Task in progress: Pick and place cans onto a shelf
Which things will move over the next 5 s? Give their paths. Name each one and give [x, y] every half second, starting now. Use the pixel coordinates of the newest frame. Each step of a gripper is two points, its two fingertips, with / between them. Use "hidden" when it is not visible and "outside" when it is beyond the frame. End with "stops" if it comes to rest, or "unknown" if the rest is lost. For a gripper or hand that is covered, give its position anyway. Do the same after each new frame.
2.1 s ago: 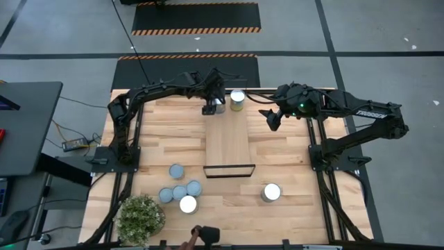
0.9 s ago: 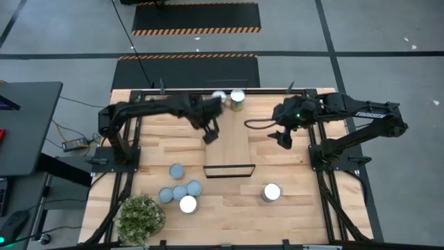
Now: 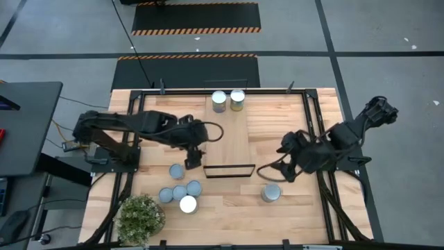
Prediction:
gray can with silver lid: [271, 193] [271, 193] hidden hidden hidden hidden hidden hidden hidden [244, 127] [239, 125]
robot's left gripper: [202, 138]/[205, 152] [195, 155]/[195, 170] [192, 147]/[193, 163] [193, 146]/[193, 162] [193, 146]/[193, 162] [193, 144]/[194, 160] [193, 144]/[194, 160] [203, 132]/[204, 147] [202, 107]/[208, 121] [208, 91]/[216, 103] [197, 93]/[204, 105]
robot's right gripper: [271, 166]/[277, 152] [265, 185]/[274, 173] [266, 189]/[276, 174] [263, 195]/[274, 178] [265, 198]/[277, 184] [266, 197]/[277, 184] [269, 195]/[279, 184] [271, 164]/[282, 155] [254, 135]/[265, 127] [244, 129]/[254, 121] [235, 128]/[245, 119]

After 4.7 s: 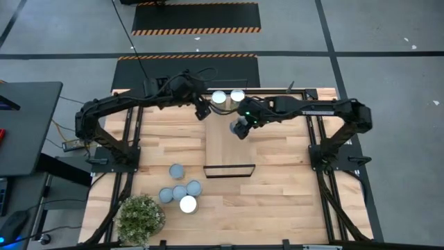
robot's left gripper: [203, 89]/[211, 101] [197, 93]/[204, 105] [197, 93]/[204, 105] [196, 94]/[203, 106] [195, 100]/[201, 112] [215, 110]/[220, 121] [220, 113]/[225, 124] [224, 112]/[229, 122] [226, 110]/[232, 120] [228, 114]/[234, 125] [229, 117]/[234, 128]
robot's right gripper: [237, 128]/[246, 119] [236, 129]/[246, 121] [233, 128]/[245, 119] [229, 121]/[239, 108] [247, 132]/[253, 116] [252, 135]/[260, 122] [249, 141]/[256, 129] [251, 132]/[260, 121] [249, 132]/[257, 121] [249, 130]/[257, 118] [247, 121]/[256, 110]

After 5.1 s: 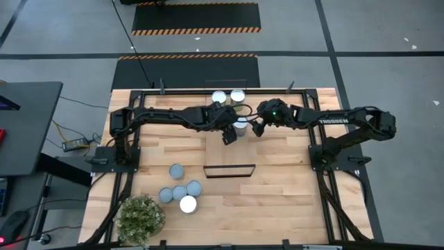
gray can with silver lid: [239, 126] [239, 126] [239, 126] [239, 126] [240, 126] [240, 126] [240, 124] [241, 117] [241, 113] stops
robot's left gripper: [228, 117]/[233, 128] [225, 117]/[230, 129] [224, 114]/[229, 126] [224, 115]/[229, 126] [222, 112]/[226, 124] [218, 107]/[224, 118] [211, 108]/[216, 120] [211, 108]/[217, 119] [211, 108]/[217, 119] [209, 109]/[214, 120] [210, 115]/[214, 126]
robot's right gripper: [248, 122]/[257, 110] [249, 135]/[256, 124] [245, 131]/[253, 119] [244, 137]/[251, 123] [239, 146]/[243, 134] [234, 143]/[237, 129] [233, 148]/[235, 134] [235, 138]/[238, 124] [236, 134]/[240, 121] [250, 123]/[255, 110] [248, 121]/[255, 109]

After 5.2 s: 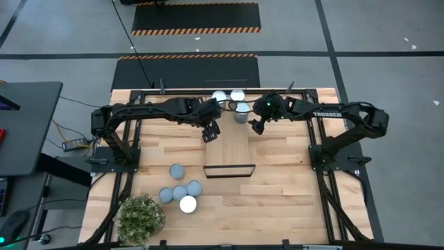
green can with silver lid: [189, 205] [189, 205] [189, 205] [189, 205] [189, 205] hidden hidden hidden [198, 208] stops
robot's left gripper: [209, 116]/[214, 127] [210, 115]/[215, 127] [212, 114]/[217, 126] [198, 133]/[200, 144] [187, 157]/[188, 168] [180, 184]/[184, 195] [177, 197]/[180, 211] [181, 199]/[183, 214] [191, 203]/[194, 217] stops
robot's right gripper: [248, 123]/[254, 111] [244, 122]/[250, 110] [242, 128]/[247, 116] [250, 132]/[256, 120] [262, 124]/[269, 112] [254, 122]/[261, 110] [250, 127]/[258, 116] [249, 132]/[257, 121] stops

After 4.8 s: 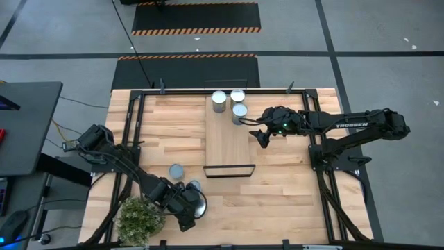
green can with silver lid: [198, 208] [198, 208] [203, 209] [211, 214] stops
robot's left gripper: [191, 203]/[195, 218] [190, 207]/[194, 220] [195, 206]/[200, 220] [205, 213]/[209, 226] [197, 207]/[202, 220] [196, 202]/[204, 217] [196, 202]/[204, 217] [194, 204]/[201, 220] [196, 212]/[198, 232] [201, 206]/[204, 226] [207, 208]/[210, 228]

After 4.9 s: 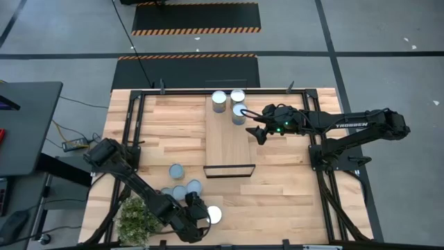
green can with silver lid: [213, 215] [214, 213] [214, 213] [214, 215] [215, 210] [222, 176] [219, 134] [219, 125] [219, 115] [221, 117] [220, 122]
robot's left gripper: [207, 208]/[209, 228] [210, 205]/[213, 224] [212, 204]/[216, 224] [213, 209]/[216, 225] [215, 203]/[217, 219] [222, 169]/[223, 183] [217, 127]/[221, 139] [217, 119]/[220, 131] [218, 111]/[221, 121] [220, 111]/[222, 122] [218, 114]/[220, 127]
robot's right gripper: [246, 129]/[254, 119] [246, 131]/[253, 121] [246, 131]/[253, 121] [246, 131]/[253, 121] [246, 131]/[254, 122] [247, 131]/[254, 122] [247, 123]/[256, 113] [249, 121]/[258, 111] [251, 113]/[262, 105] stops

